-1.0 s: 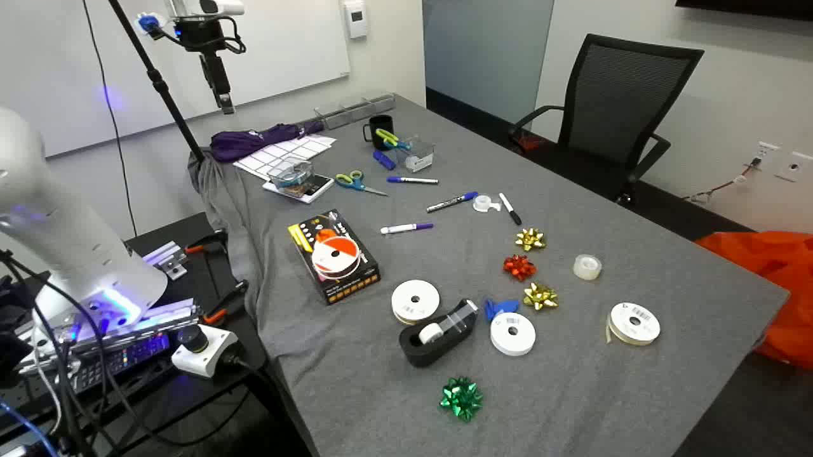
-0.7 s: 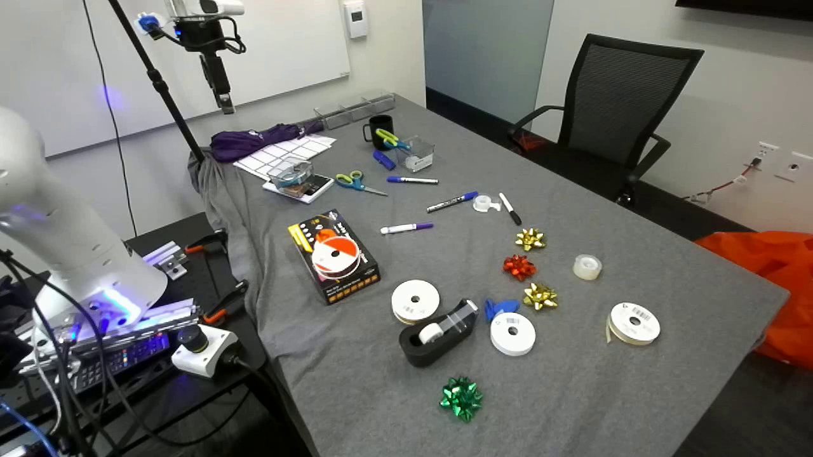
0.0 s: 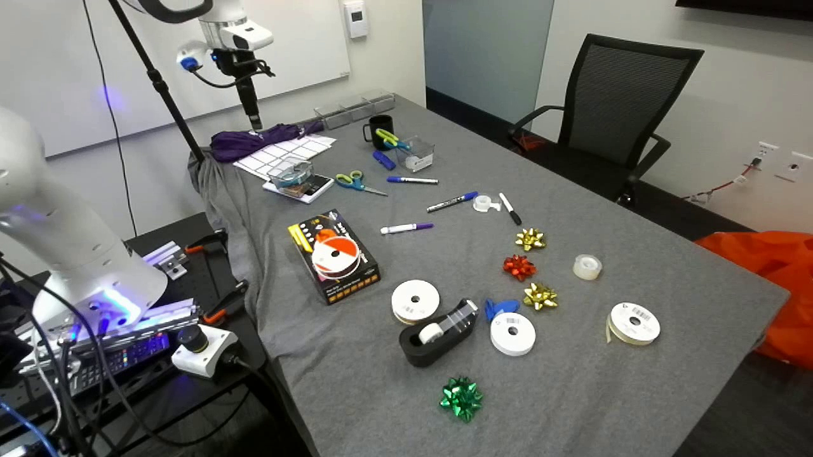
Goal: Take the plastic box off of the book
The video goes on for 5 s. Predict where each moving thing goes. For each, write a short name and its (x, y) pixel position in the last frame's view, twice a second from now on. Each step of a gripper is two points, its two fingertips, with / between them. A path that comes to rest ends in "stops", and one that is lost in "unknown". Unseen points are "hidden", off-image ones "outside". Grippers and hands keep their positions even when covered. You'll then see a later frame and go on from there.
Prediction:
gripper: (260, 127)/(255, 112) (276, 144)/(276, 123) (291, 164)/(294, 143) (286, 179)/(292, 162) (282, 181)/(288, 165) (287, 189)/(291, 173) (295, 191)/(298, 179) (300, 186)/(301, 181) (304, 184)/(305, 179) (306, 181)/(306, 180) (299, 174)/(299, 173)

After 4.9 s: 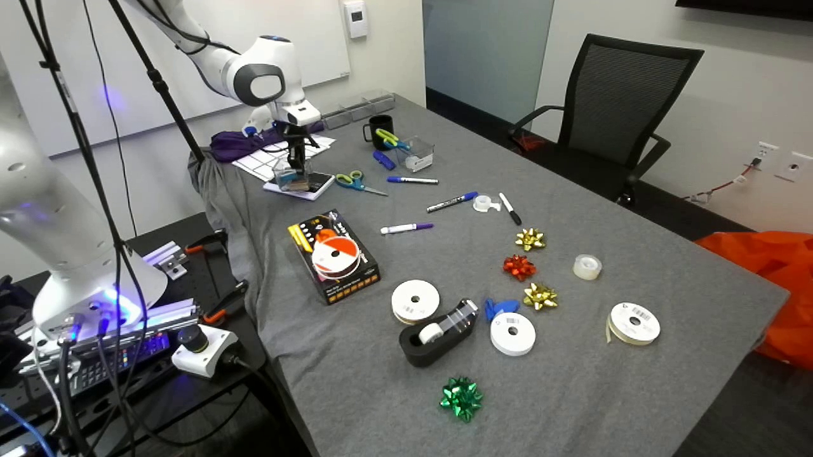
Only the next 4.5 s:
clear plastic box: (292, 174) (287, 143) (300, 130) (315, 118) (328, 113) (341, 129) (350, 141) (352, 147) (353, 153) (354, 156)
gripper: (303, 177)/(303, 177) (295, 148)/(296, 148) (314, 114)/(314, 113) (328, 102)/(328, 101) (342, 114)/(341, 114) (355, 131)/(354, 130) (362, 143)/(361, 143) (360, 151)/(360, 150) (362, 147)/(360, 141) (358, 129)/(354, 119)

